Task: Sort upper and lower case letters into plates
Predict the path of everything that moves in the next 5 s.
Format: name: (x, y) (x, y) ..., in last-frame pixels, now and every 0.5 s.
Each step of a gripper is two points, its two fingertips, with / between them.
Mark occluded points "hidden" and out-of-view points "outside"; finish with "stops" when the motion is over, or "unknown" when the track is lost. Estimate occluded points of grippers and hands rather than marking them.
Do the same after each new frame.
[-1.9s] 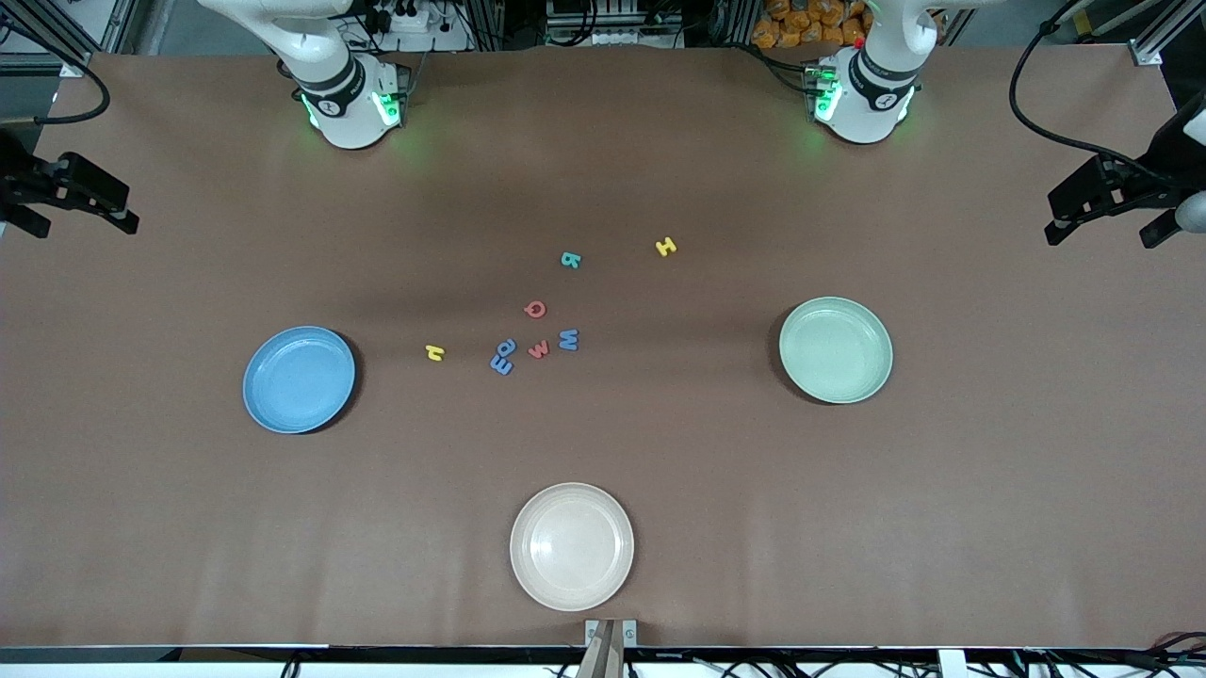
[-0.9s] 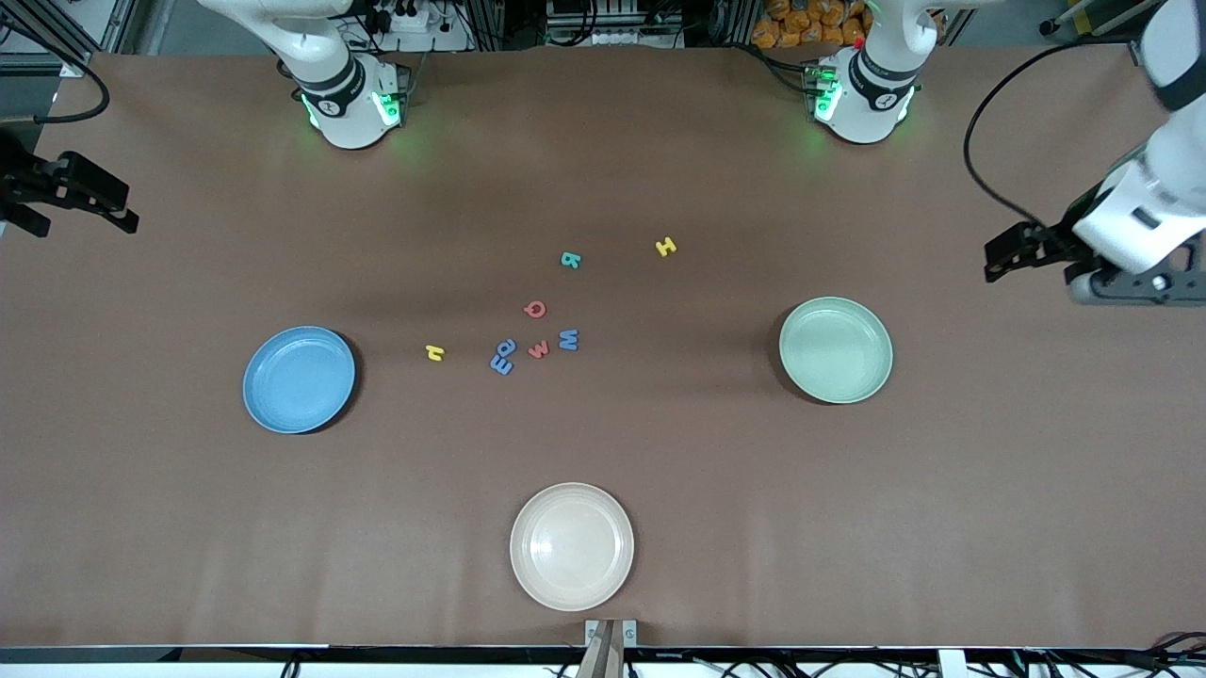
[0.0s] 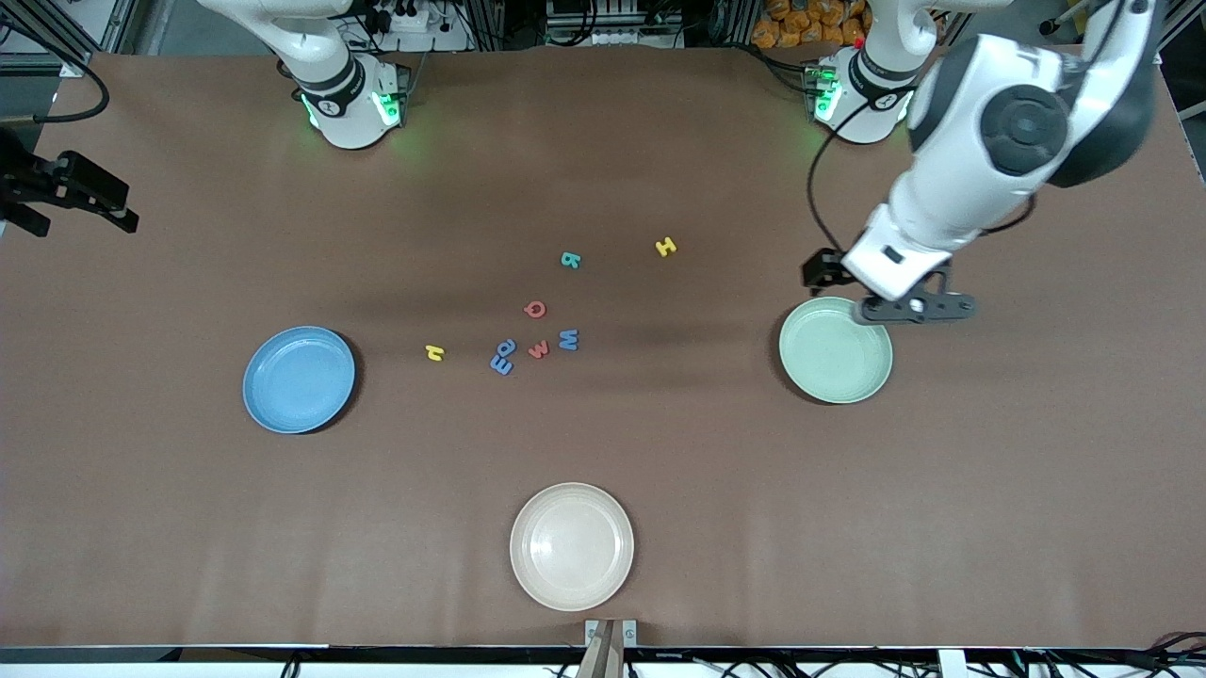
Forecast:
robot's left gripper: (813, 292)/(877, 289) (733, 276)/(793, 265) (698, 288)/(749, 263) (657, 309)/(697, 277) (634, 289)/(671, 258) (651, 283)/(686, 253) (652, 279)/(687, 249) (653, 278)/(688, 248) (652, 277)/(687, 248) (650, 272)/(684, 243) (649, 260)/(683, 231)

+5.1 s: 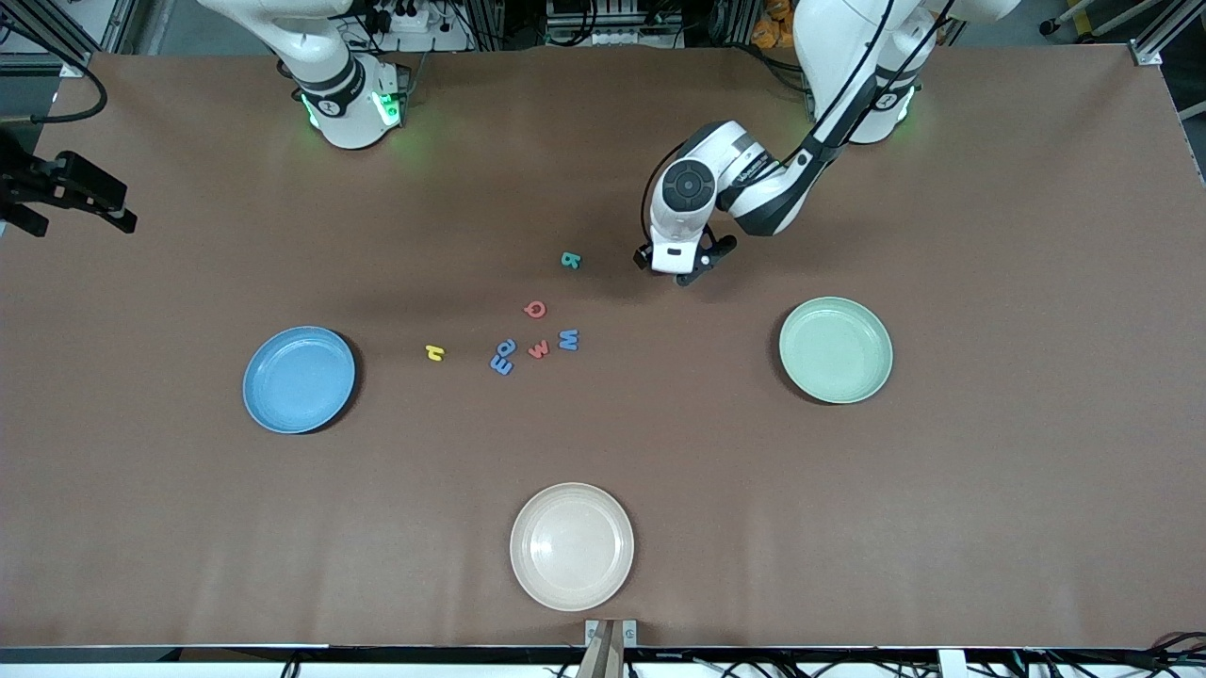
robot's left gripper: (649, 260)/(684, 232) (651, 258)/(685, 230) (648, 257)/(681, 230) (647, 255)/(680, 228) (648, 255)/(682, 229) (646, 258)/(680, 232) (651, 255)/(684, 229) (656, 252)/(673, 238) (658, 250)/(670, 240) (679, 268)/(691, 259) (705, 281)/(719, 271)
robot's right gripper: (50, 230)/(132, 226) (50, 230)/(131, 226) (51, 230)/(132, 226) (62, 239)/(141, 235) (65, 250)/(143, 246) (59, 251)/(136, 248) (56, 254)/(134, 252) (75, 280)/(150, 278) (113, 322)/(182, 319) (149, 359)/(215, 356) (247, 371)/(309, 374)

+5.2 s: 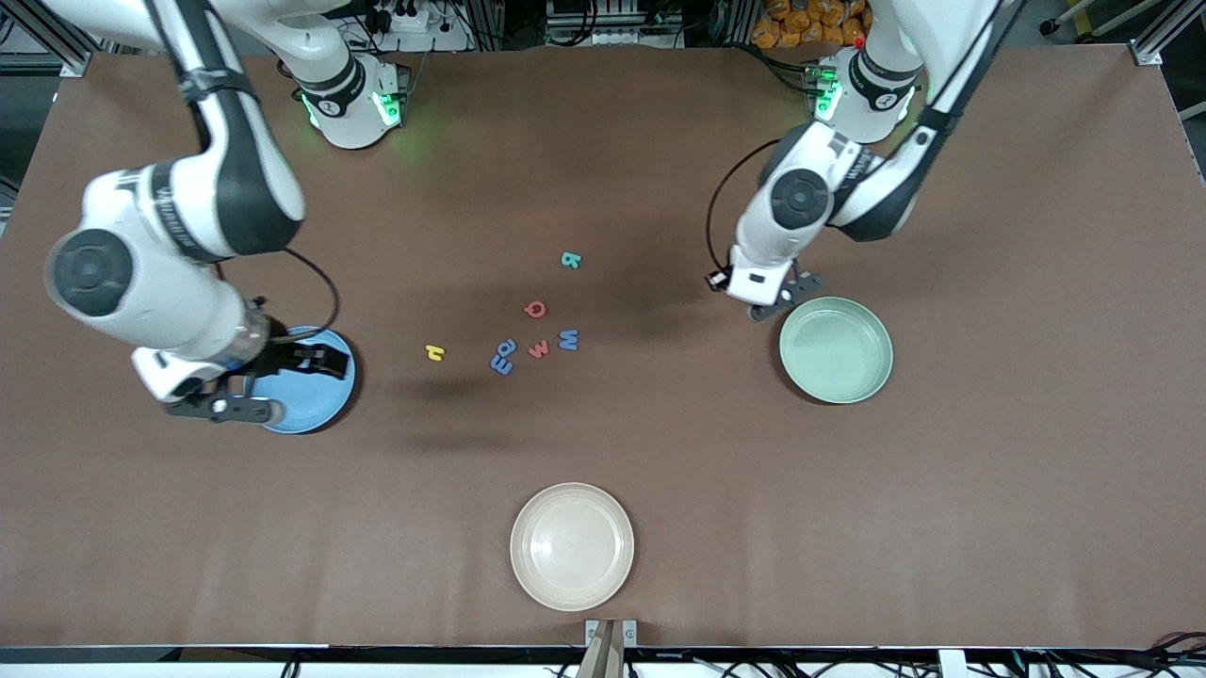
robot's left gripper: (727, 286)/(742, 278) (787, 309)/(804, 305) (808, 316)/(824, 314) (796, 316)/(833, 312) (770, 309)/(816, 303) (724, 299)/(769, 286) (711, 298)/(755, 283) (707, 299)/(750, 282) (690, 298)/(732, 279) stops
robot's right gripper: (284, 368)/(344, 372) (413, 360)/(469, 370) (469, 357)/(514, 382) (520, 352)/(548, 390) (524, 344)/(546, 385) (542, 328)/(567, 367) (543, 325)/(569, 362) (533, 326)/(558, 362) (530, 326)/(556, 363) (537, 337)/(549, 355) (536, 345)/(544, 355)

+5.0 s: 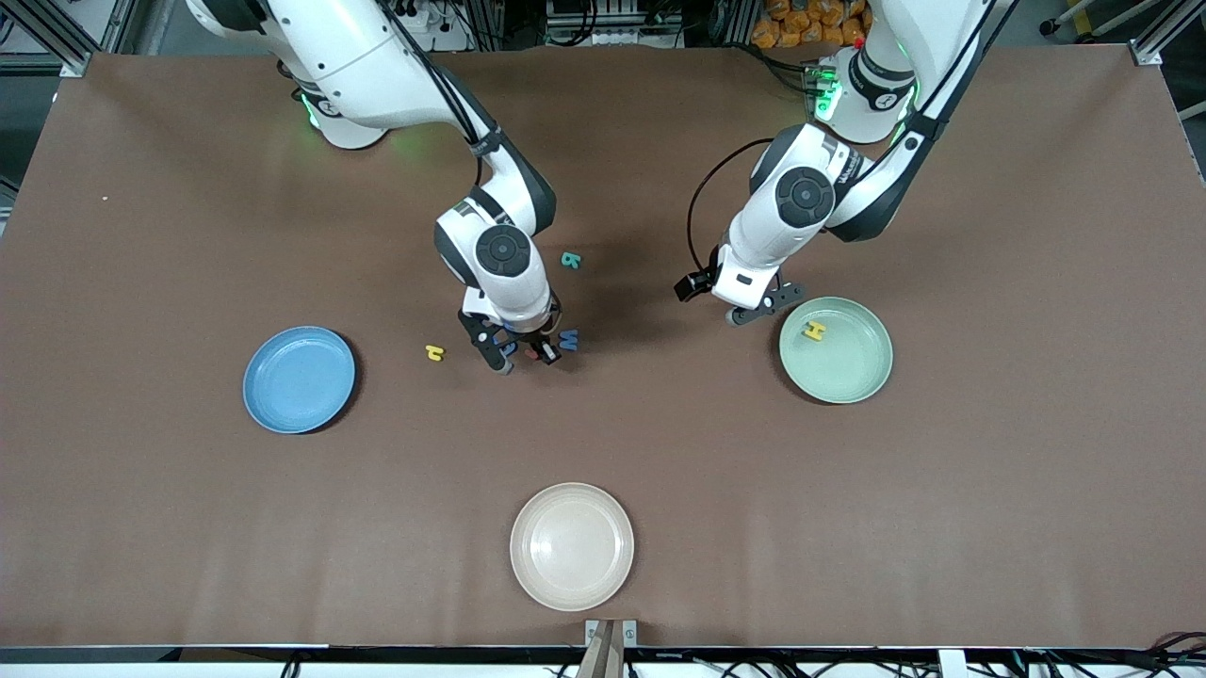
red lowercase letter w: (539, 348) hidden hidden hidden (326, 399) (326, 399) (326, 399) (326, 399) (326, 399) hidden hidden
robot's left gripper: (686, 298)/(728, 279) (685, 298)/(728, 279) (685, 299)/(727, 280) (657, 297)/(698, 275) (601, 298)/(642, 273) (592, 296)/(635, 276) (564, 278)/(605, 254) (557, 276)/(596, 250) (560, 278)/(588, 243) stops
robot's right gripper: (537, 343)/(545, 354) (457, 372)/(466, 384) (308, 399)/(319, 408) (284, 379)/(301, 392) (267, 375)/(307, 403) (278, 374)/(316, 405) (283, 375)/(318, 408) (282, 377)/(316, 411) (283, 378)/(315, 415) (311, 375)/(334, 417) (356, 368)/(365, 417)

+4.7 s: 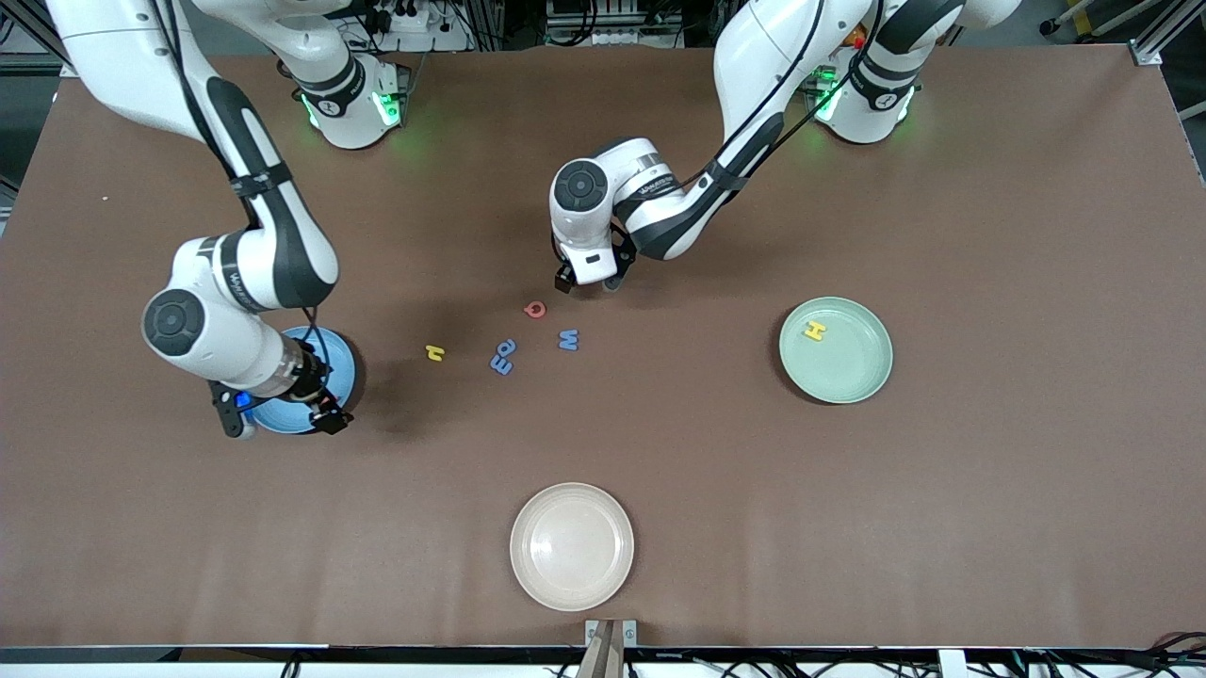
robot's left gripper: (570, 282)/(590, 243) (565, 277)/(583, 237) (562, 276)/(579, 237) (563, 273)/(575, 246) (564, 271)/(573, 251) (565, 268)/(570, 256) (567, 273)/(573, 261) (619, 303)/(628, 291) (689, 310)/(703, 303) (765, 318)/(781, 315) (818, 336)/(834, 337)
robot's right gripper: (329, 374)/(348, 419) (363, 366)/(367, 417) (395, 369)/(389, 419) (400, 368)/(391, 416) (415, 362)/(404, 410) (415, 355)/(402, 403) (417, 354)/(404, 401) (428, 343)/(416, 389) (432, 339)/(420, 385) (439, 336)/(427, 380) (443, 342)/(435, 375)

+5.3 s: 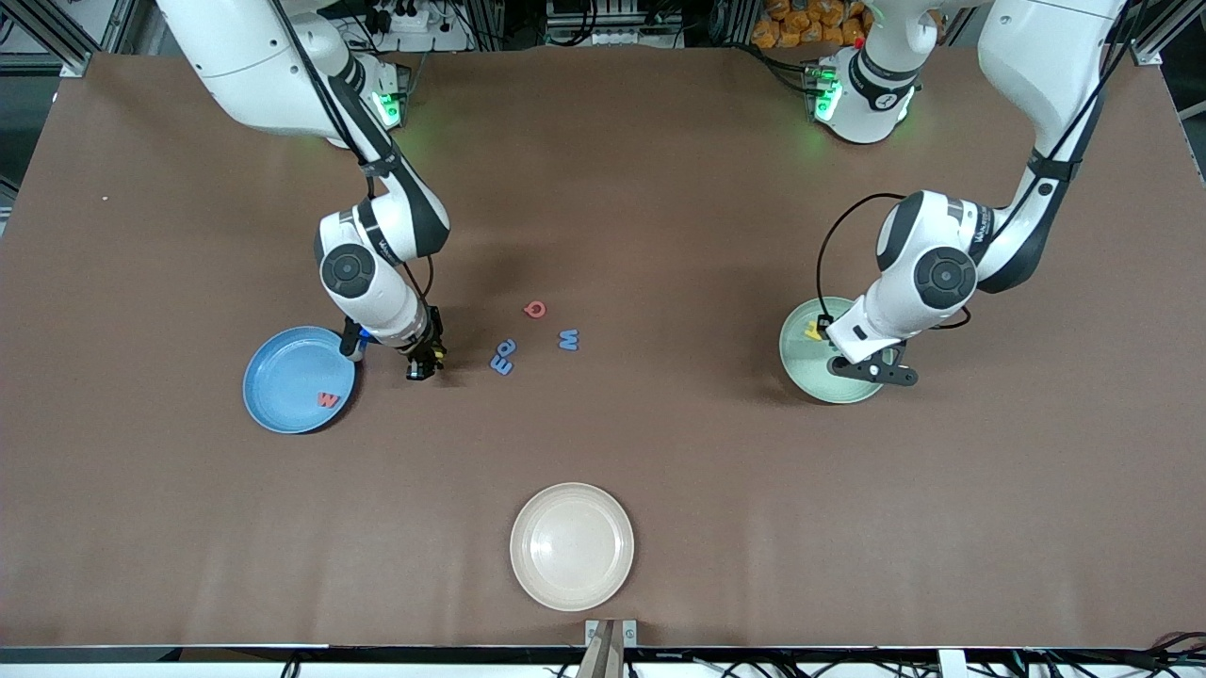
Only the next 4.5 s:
yellow lowercase letter h: (437, 356) (394, 363) (336, 375) (295, 383) (292, 384) (292, 384) (292, 384) (292, 384) (292, 384) hidden
robot's left gripper: (834, 342)/(849, 345) (816, 339)/(857, 346) (786, 333)/(835, 337) (695, 317)/(743, 308) (616, 322)/(658, 300) (571, 311)/(598, 275) (541, 310)/(564, 271) (541, 324)/(561, 284) stops
robot's right gripper: (441, 353)/(438, 366) (421, 357)/(420, 369) (337, 370)/(337, 383) (279, 367)/(281, 389) (279, 351)/(285, 400) (270, 353)/(279, 403) (280, 360)/(292, 410) (287, 361)/(300, 410) (288, 364)/(301, 413) (299, 361)/(314, 410)

